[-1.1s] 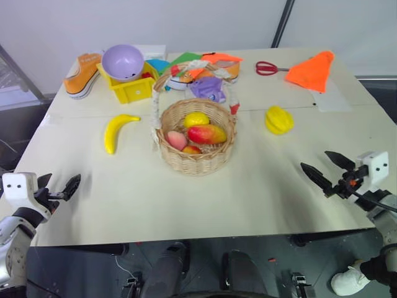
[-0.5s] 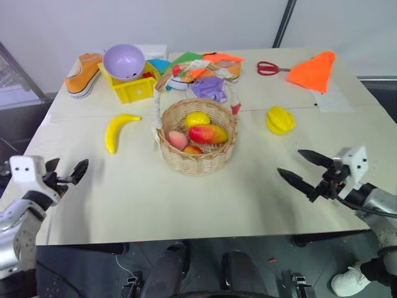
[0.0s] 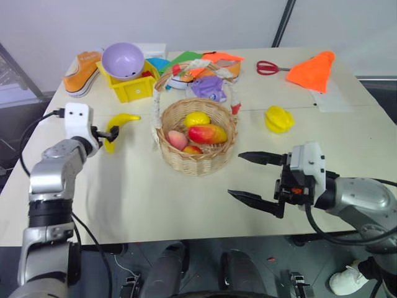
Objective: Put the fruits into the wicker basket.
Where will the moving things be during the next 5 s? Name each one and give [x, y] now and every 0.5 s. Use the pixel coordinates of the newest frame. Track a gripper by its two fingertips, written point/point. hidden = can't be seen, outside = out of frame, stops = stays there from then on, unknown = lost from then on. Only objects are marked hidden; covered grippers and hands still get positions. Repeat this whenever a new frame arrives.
yellow banana: [116, 129] [116, 129] [138, 135] [172, 137] [203, 134] [200, 138] [198, 138] [196, 138] [196, 137] [197, 136] [216, 126]
yellow starfruit: [279, 120] [279, 120] [279, 120] [279, 120] [279, 120] [280, 119] [244, 121] [194, 122] [192, 120] [189, 118] [208, 107]
wicker basket: [197, 128] [197, 128] [197, 128] [197, 128] [197, 128] [197, 128] [197, 128] [197, 127] [198, 125] [200, 123] [222, 113]
yellow lemon: [197, 121] [197, 121] [197, 121] [197, 121] [197, 121] [197, 121] hidden hidden hidden hidden [225, 110]
red-yellow mango: [207, 134] [207, 134] [207, 134] [207, 134] [207, 134] [207, 134] [207, 134] [207, 134] [208, 133] [209, 132] [231, 124]
pink peach: [177, 140] [177, 140] [177, 140] [177, 140] [177, 140] [177, 140] [177, 140] [177, 140] [177, 137] [178, 133] [198, 123]
left gripper: [89, 128]/[117, 126] [100, 130]/[115, 130] [122, 136]/[133, 142] [157, 127]/[171, 142] [192, 107]/[211, 129] [199, 122]/[215, 151] [176, 123]/[193, 150] [147, 125]/[164, 149] [155, 125]/[172, 150] [164, 124]/[180, 151] [171, 124]/[187, 152]
right gripper: [228, 191]/[238, 155] [221, 190]/[232, 154] [235, 174]/[248, 142] [255, 150]/[273, 128] [270, 129]/[295, 115] [278, 117]/[295, 113] [245, 117]/[255, 113] [199, 119]/[208, 112] [211, 112]/[222, 106] [223, 104]/[236, 100] [256, 94]/[271, 91]

